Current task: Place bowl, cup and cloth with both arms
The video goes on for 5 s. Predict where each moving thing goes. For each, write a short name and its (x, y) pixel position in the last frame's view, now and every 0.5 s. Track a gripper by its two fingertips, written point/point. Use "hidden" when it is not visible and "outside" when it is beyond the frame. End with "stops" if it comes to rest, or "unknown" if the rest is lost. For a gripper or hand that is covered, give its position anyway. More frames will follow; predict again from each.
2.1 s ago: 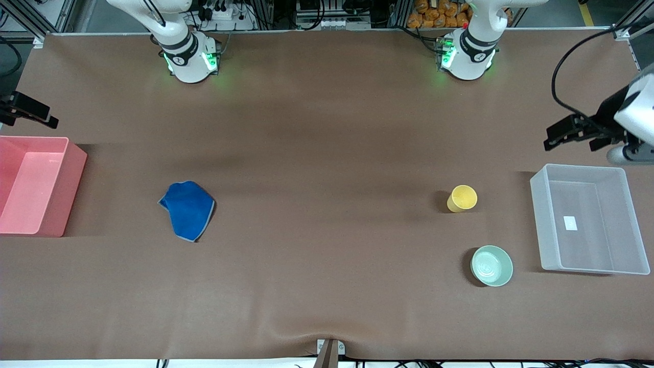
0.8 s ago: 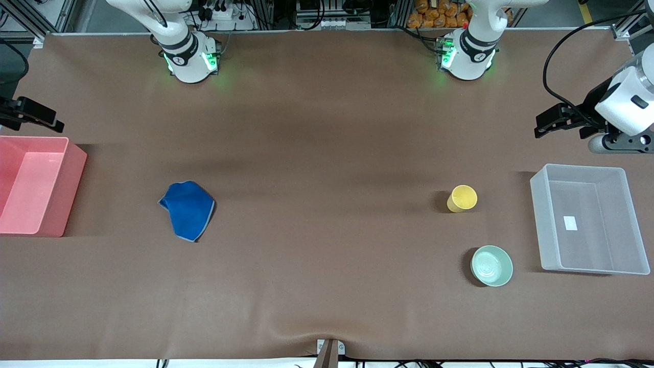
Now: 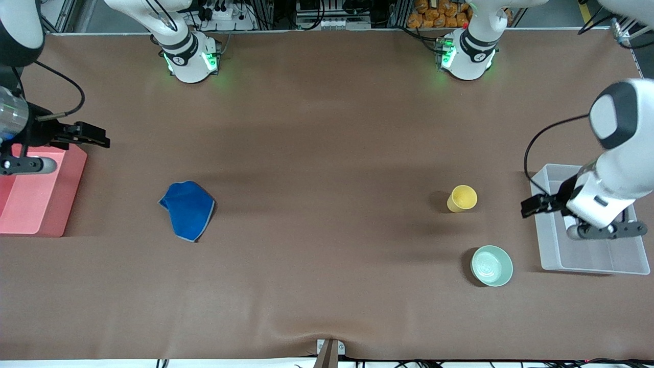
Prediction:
mint green bowl: (492, 266) (492, 266) (492, 266) (506, 266) (522, 267) (541, 259) (567, 229) (583, 207) (576, 201) (569, 196) (565, 196)
blue cloth: (188, 210) (188, 210) (188, 210) (188, 210) (188, 210) (188, 210) (188, 210) (188, 210) (189, 210) (189, 211) (169, 203)
robot's left gripper: (525, 214)/(560, 212) (506, 249)/(537, 246) (499, 262)/(527, 259) (496, 268)/(513, 266) (516, 275)/(517, 274) (567, 256)/(569, 256) (613, 221)/(614, 221) (598, 209)/(599, 209) (591, 203)/(592, 203) (580, 200)/(581, 200) (571, 202)/(580, 205)
robot's right gripper: (70, 145)/(107, 143) (88, 156)/(123, 154) (97, 164)/(131, 161) (106, 177)/(139, 175) (126, 192)/(155, 189) (141, 200)/(168, 193) (144, 204)/(170, 196) (150, 205)/(176, 195) (161, 202)/(178, 196) (174, 199)/(175, 199) (163, 196)/(163, 196)

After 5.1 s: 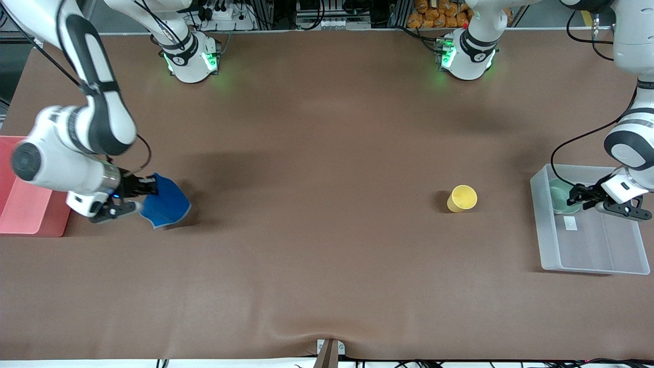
yellow cup: (462, 198) (462, 198) (462, 198) (462, 198) (462, 198) (462, 198) (462, 198) (498, 210) (575, 213) (611, 223) (596, 238)
blue cloth: (165, 201) (117, 177) (49, 147) (20, 154) (18, 182) (16, 207) (20, 212) (26, 214) (29, 213) stops
robot's left gripper: (570, 203)/(583, 207) (582, 211)/(608, 218) (582, 212)/(611, 216) (529, 211)/(555, 211) (480, 209)/(505, 206) (469, 197)/(489, 195) (471, 198)/(479, 197) (503, 210)/(503, 210) (607, 210)/(608, 210) (632, 224)/(632, 224) (613, 239)/(614, 239)
robot's right gripper: (155, 192)/(156, 191) (108, 166)/(109, 166) (25, 133)/(26, 133) outside (3, 173)/(4, 173) outside/(1, 196) (6, 202)/(7, 201) (12, 205)/(13, 205) (19, 207)/(20, 206) (28, 208)/(29, 207) (31, 209)/(32, 208)

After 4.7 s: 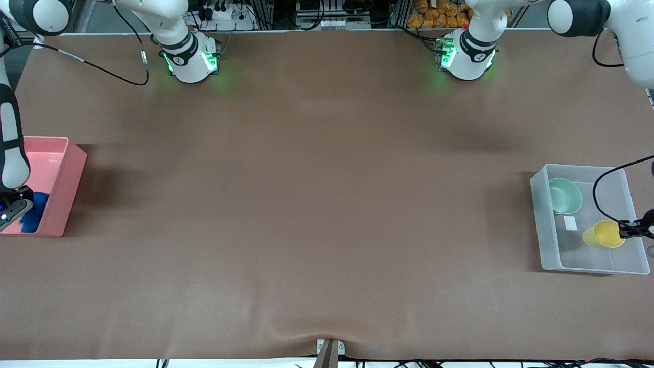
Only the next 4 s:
yellow cup: (604, 234) (591, 241) stops
robot's left gripper: (623, 234)/(623, 234) (608, 241)/(608, 241) (595, 244)/(617, 245) (595, 239)/(629, 242) (599, 209)/(634, 210) (558, 190)/(594, 191) (543, 160)/(578, 162) (556, 150)/(595, 152) (573, 163)/(616, 166)
robot's right gripper: (30, 208)/(31, 207) (33, 209)/(34, 208) (33, 209)/(34, 208) (31, 211)/(35, 207) outside/(9, 181) outside/(11, 154) (18, 155)/(58, 143) (28, 134)/(69, 132) (19, 123)/(59, 124)

